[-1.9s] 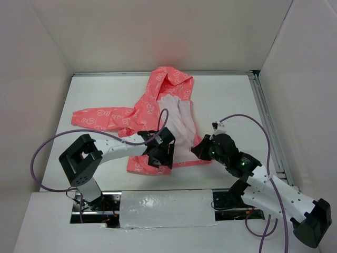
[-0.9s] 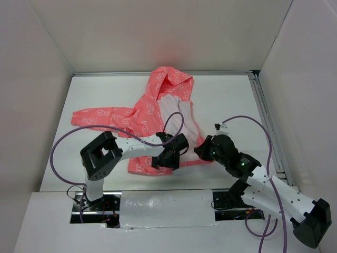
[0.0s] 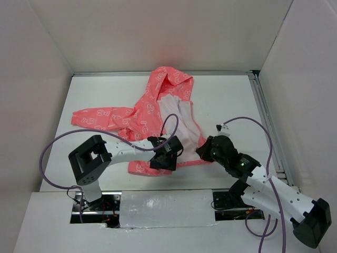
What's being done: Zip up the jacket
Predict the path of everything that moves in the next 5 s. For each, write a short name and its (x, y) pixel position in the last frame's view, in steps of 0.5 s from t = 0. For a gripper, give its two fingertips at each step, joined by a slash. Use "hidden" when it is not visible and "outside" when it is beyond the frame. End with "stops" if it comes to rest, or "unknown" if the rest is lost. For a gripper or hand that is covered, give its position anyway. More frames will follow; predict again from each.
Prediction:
pink hooded jacket: (154, 124) (154, 124) (155, 125) (156, 126) (152, 118) (146, 105) (147, 110) (146, 119) (147, 121) stops
robot's left gripper: (158, 169)/(172, 171) (161, 171)/(173, 172) (160, 173)/(168, 173) (165, 173)/(165, 173) (162, 165)/(162, 165) (149, 131)/(149, 131) (150, 145)/(150, 145) (148, 166)/(154, 167) (148, 169)/(160, 168) (155, 173)/(157, 173) (154, 171)/(154, 171)
robot's right gripper: (198, 150)/(198, 150) (198, 151)/(198, 151) (199, 151)/(199, 151) (200, 152)/(200, 152) (193, 152)/(193, 152) (176, 128)/(176, 128) (179, 131)/(179, 131) (179, 131)/(179, 131) (180, 133)/(180, 133) (184, 135)/(184, 135) (186, 136)/(186, 136)

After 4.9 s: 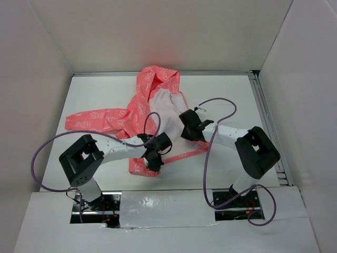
pink hooded jacket: (147, 122) (149, 121) (151, 121) (152, 123) (153, 125) (153, 126) (154, 127) (154, 128) stops
robot's left gripper: (157, 171)/(157, 171) (157, 147)/(157, 147) (159, 131)/(159, 131) (164, 133)/(164, 133) (165, 133)/(165, 133) (166, 134)/(166, 134) (167, 135)/(167, 135) (168, 137)/(168, 137) (168, 139)/(168, 139) (169, 141)/(169, 141) (168, 143)/(168, 143)
robot's right gripper: (186, 136)/(186, 136) (184, 128)/(184, 128) (177, 134)/(177, 134) (174, 137)/(174, 137) (173, 140)/(173, 140) stops

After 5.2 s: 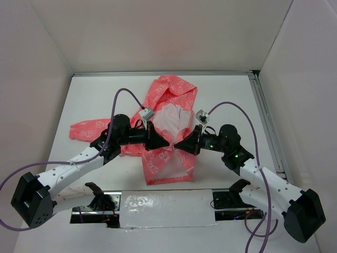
robot's right gripper: (175, 144)/(175, 144) (173, 145)/(173, 145) (172, 146)/(172, 146) (172, 146)/(172, 146) (172, 145)/(172, 145) (172, 144)/(172, 144) (175, 141)/(175, 141) (178, 144)/(178, 144) (176, 142)/(185, 135) (176, 155)/(184, 148) (171, 167)/(177, 159)

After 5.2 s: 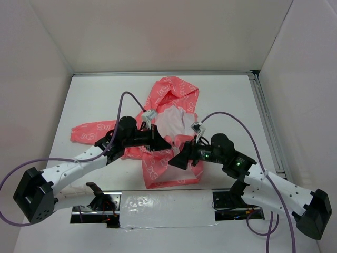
robot's left gripper: (171, 145)/(171, 145) (170, 145)/(170, 145) (170, 145)/(170, 145) (171, 145)/(171, 145) (171, 145)/(171, 145) (170, 149)/(170, 149) (170, 154)/(170, 154) (169, 157)/(169, 157) (156, 154)/(167, 162) (162, 141)/(175, 153) (161, 129)/(175, 140)
robot's right gripper: (168, 161)/(177, 156) (168, 148)/(175, 146) (169, 148)/(172, 147) (171, 148)/(171, 148) (174, 148)/(174, 148) (173, 151)/(173, 151) (174, 147)/(174, 147) (173, 146)/(173, 146) (172, 141)/(172, 141) (172, 135)/(172, 135) (172, 135)/(172, 135)

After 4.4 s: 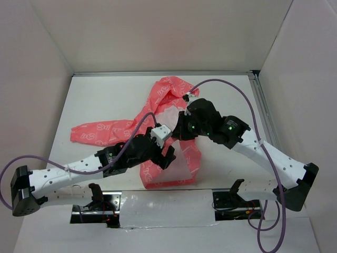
pink hooded jacket: (157, 133) (157, 133) (157, 133) (156, 133) (156, 138) (157, 137) (157, 137) (157, 137) (155, 137) (159, 124) (191, 79)
robot's left gripper: (162, 142)/(175, 155) (160, 129)/(174, 141) (171, 136)/(171, 136) (168, 140)/(168, 140) (163, 165)/(163, 165) (157, 173)/(165, 186) (133, 115)/(147, 114) (135, 118)/(149, 119) (133, 121)/(147, 121) (137, 109)/(137, 109) (142, 84)/(142, 84)
robot's right gripper: (172, 135)/(172, 135) (172, 135)/(172, 135) (173, 132)/(173, 132) (172, 127)/(172, 127) (173, 87)/(173, 87) (161, 93)/(174, 92) (190, 90)/(205, 93) (186, 82)/(197, 89) (180, 88)/(183, 89) (191, 85)/(191, 85) (252, 42)/(252, 42)

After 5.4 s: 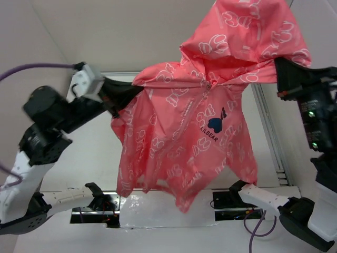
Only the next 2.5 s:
pink hooded jacket: (203, 105) (180, 137) (175, 144) (171, 141) (159, 132) (142, 118)
robot's left gripper: (144, 84)/(144, 84) (131, 119)/(145, 119) (119, 125)/(133, 121) (133, 129)/(133, 129) (112, 89)/(112, 89) (102, 92)/(116, 86)
robot's right gripper: (276, 55)/(276, 55) (201, 97)/(215, 101) (199, 121)/(215, 127) (206, 150)/(221, 157) (222, 149)/(222, 149) (212, 132)/(228, 140)

